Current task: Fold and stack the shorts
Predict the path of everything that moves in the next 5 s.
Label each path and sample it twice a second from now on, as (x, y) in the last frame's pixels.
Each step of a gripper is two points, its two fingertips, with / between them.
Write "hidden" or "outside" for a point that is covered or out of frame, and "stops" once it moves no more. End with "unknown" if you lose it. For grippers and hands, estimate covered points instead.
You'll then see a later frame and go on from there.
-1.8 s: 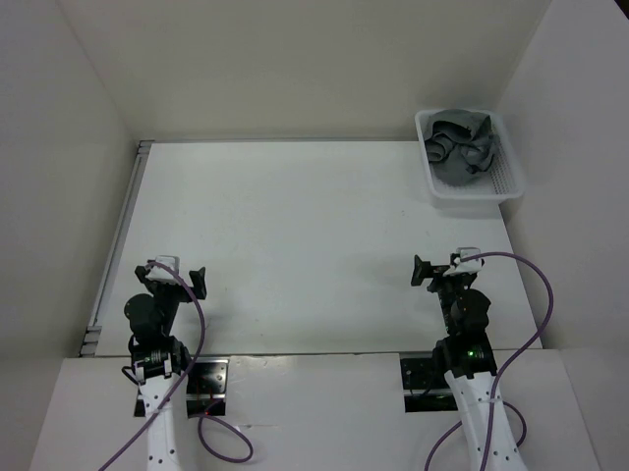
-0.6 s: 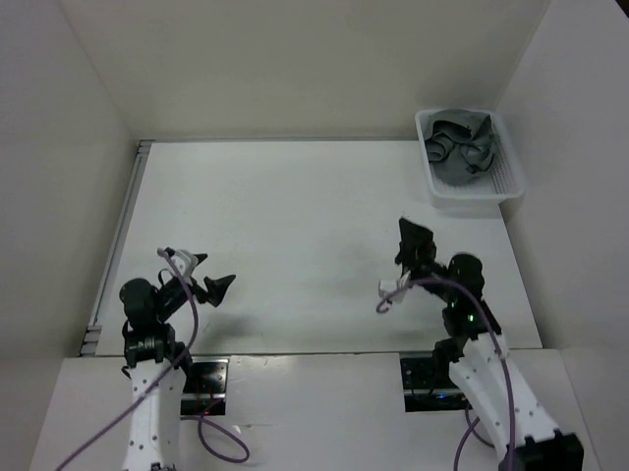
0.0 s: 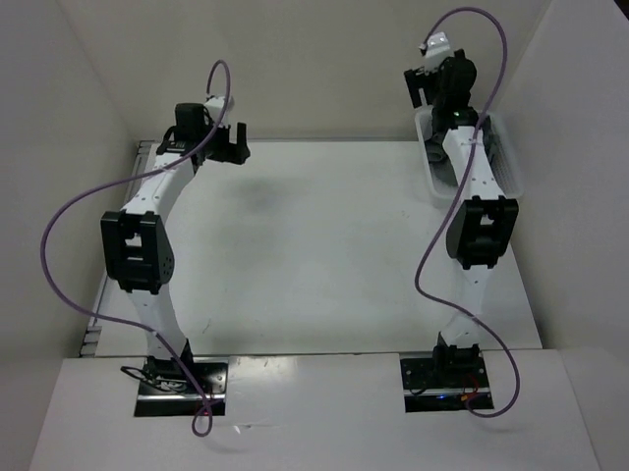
grey shorts: (460, 147) (460, 147) (461, 147) (459, 90) (377, 61) (320, 172) (290, 228) (291, 226) (292, 224) (281, 167) (268, 154)
robot's left gripper: (223, 147)/(250, 153) (256, 185)/(281, 194) (250, 190)/(275, 198) (229, 161)/(259, 170) (167, 162)/(204, 166) (167, 188)/(202, 193) (216, 278)/(243, 290) (222, 295)/(246, 309) (244, 290)/(244, 290) (180, 157)/(180, 157) (137, 113)/(137, 113)
robot's right gripper: (418, 87)/(450, 74) (439, 124)/(467, 127) (445, 141)/(445, 141) (469, 69)/(469, 69) outside (352, 168)/(379, 160) (337, 210)/(355, 190) (332, 236)/(344, 213) (336, 229)/(337, 227) (348, 103)/(349, 102) (351, 71)/(351, 70)

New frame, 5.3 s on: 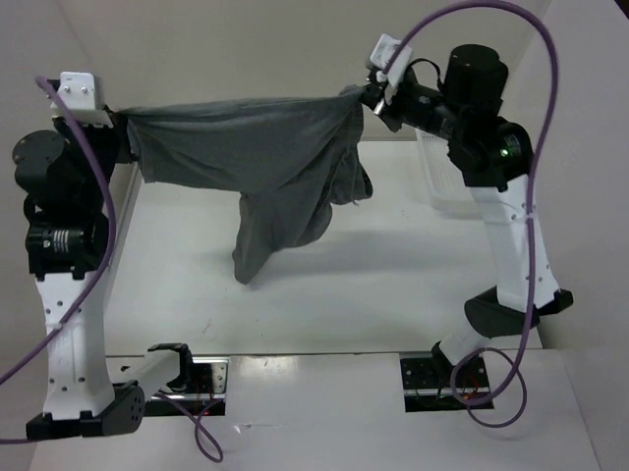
grey shorts: (260, 170) (288, 231) (297, 252) (297, 254) (296, 254) (295, 254) (296, 245) (297, 238) (297, 238) (297, 238) (293, 222)
robot's left gripper: (125, 111)/(125, 111) (186, 138)/(186, 138) (230, 192)/(230, 192) (223, 209)/(244, 215) (242, 298)/(260, 307) (247, 305)/(250, 306) (229, 267)/(229, 267) (214, 237)/(235, 244) (219, 296)/(238, 305) (228, 304)/(240, 310) (231, 255)/(231, 255)
robot's right gripper: (356, 92)/(356, 91) (356, 127)/(356, 127) (346, 177)/(361, 168) (348, 195)/(368, 178) (358, 248)/(374, 232) (360, 245)/(365, 241) (373, 249)/(373, 249) (360, 249)/(372, 235) (378, 271)/(388, 252) (381, 275)/(389, 260) (366, 230)/(366, 230)

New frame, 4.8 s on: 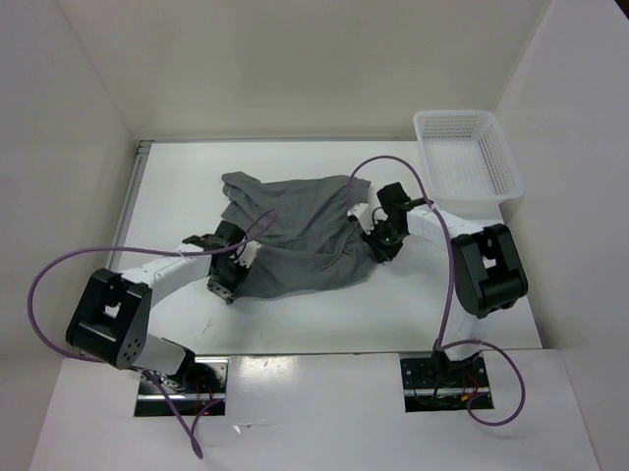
grey shorts: (296, 236) (289, 201) (303, 257) (304, 265) stops
robot's left gripper: (232, 300)/(232, 300) (212, 229)/(212, 229) (202, 310)/(209, 313) (200, 276)/(217, 281) (215, 256)/(228, 260) (228, 194)/(245, 197) (242, 218)/(252, 220) (237, 223)/(237, 223) (213, 211)/(234, 215) (239, 192)/(261, 197) (240, 176)/(263, 181)
robot's right gripper: (379, 260)/(379, 260) (370, 219)/(370, 219) (396, 303)/(395, 299) (392, 291)/(392, 266) (353, 220)/(368, 202) (356, 207)/(373, 193) (371, 206)/(390, 192) (375, 213)/(393, 197) (370, 191)/(388, 173) (377, 217)/(393, 201) (377, 229)/(389, 214)

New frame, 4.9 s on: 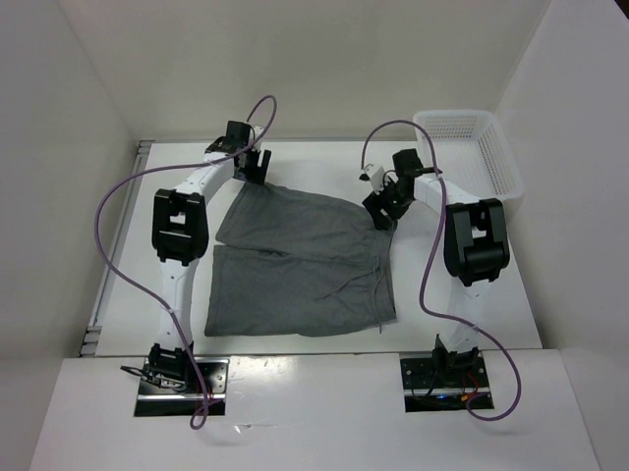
grey shorts: (301, 265) (303, 264) (306, 244) (310, 244) (314, 264) (321, 276) (325, 280) (329, 282) (330, 283) (328, 279) (320, 264)
robot's left gripper: (239, 176)/(262, 182) (251, 182)/(260, 184) (248, 154)/(248, 154) (232, 208)/(232, 208) (229, 244)/(229, 244) (245, 284)/(245, 284) (256, 268)/(256, 268) (245, 299)/(260, 310) (231, 267)/(254, 280) (235, 264)/(256, 274) (239, 241)/(239, 241)
robot's right gripper: (376, 228)/(390, 213) (380, 226)/(384, 221) (378, 176)/(379, 175) (368, 198)/(368, 198) (388, 225)/(388, 224) (394, 249)/(394, 249) (400, 249)/(400, 248) (409, 263)/(410, 254) (394, 231)/(396, 217) (385, 267)/(385, 266) (397, 273)/(397, 273)

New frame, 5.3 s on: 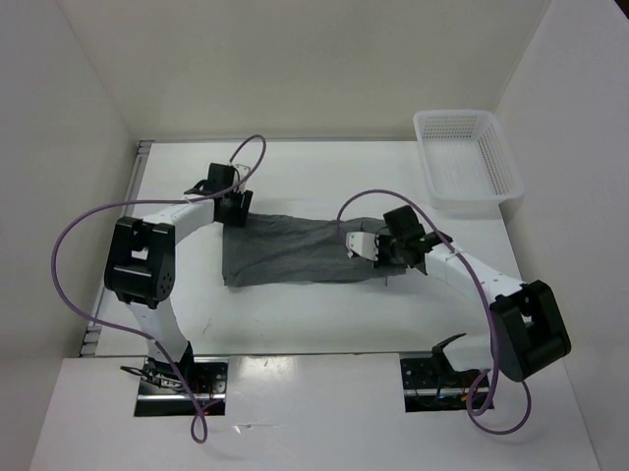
grey shorts: (312, 250) (312, 250) (312, 250) (312, 250) (311, 247) (307, 235) (304, 224) (305, 236) (306, 239) stops
robot's left gripper: (222, 216)/(242, 221) (221, 249)/(244, 257) (224, 289)/(234, 293) (228, 289)/(228, 289) (233, 260)/(233, 260) (213, 144)/(213, 144) (215, 211)/(215, 211) (222, 264)/(222, 264) (220, 268)/(220, 268) (212, 275)/(226, 282) (219, 230)/(238, 236)
robot's right gripper: (389, 254)/(389, 254) (374, 245)/(377, 227) (390, 280)/(390, 262) (396, 275)/(396, 263) (391, 246)/(391, 246) (372, 177)/(372, 177) (381, 192)/(381, 192) (386, 234)/(386, 234) (388, 234)/(388, 234) (388, 251)/(391, 228) (308, 239)/(308, 238)

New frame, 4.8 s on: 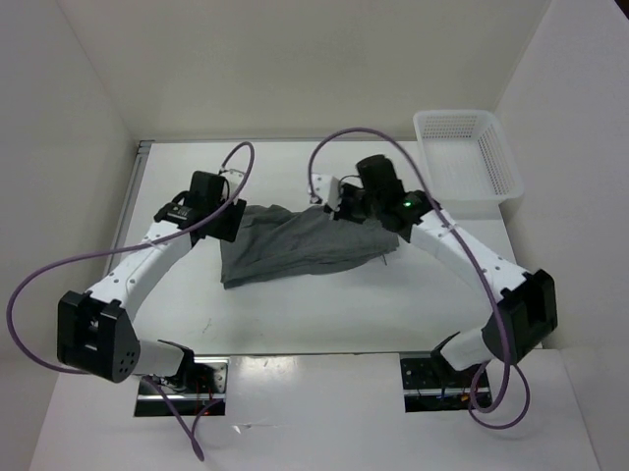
robot's left gripper: (217, 226)/(236, 232) (215, 214)/(234, 218) (220, 218)/(238, 220) (231, 218)/(231, 218) (221, 214)/(221, 214) (220, 220)/(220, 220) (215, 228)/(215, 228) (206, 233)/(212, 233) (194, 209)/(211, 210) (199, 234)/(217, 236) (214, 245)/(214, 245)
robot's right gripper: (335, 209)/(335, 205) (300, 241)/(300, 241) (303, 268)/(303, 268) (304, 277)/(304, 277) (294, 268)/(295, 246) (333, 199)/(348, 179) (348, 213)/(348, 213) (344, 216)/(353, 202) (346, 198)/(366, 179) (382, 237)/(407, 231) (379, 251)/(383, 250)

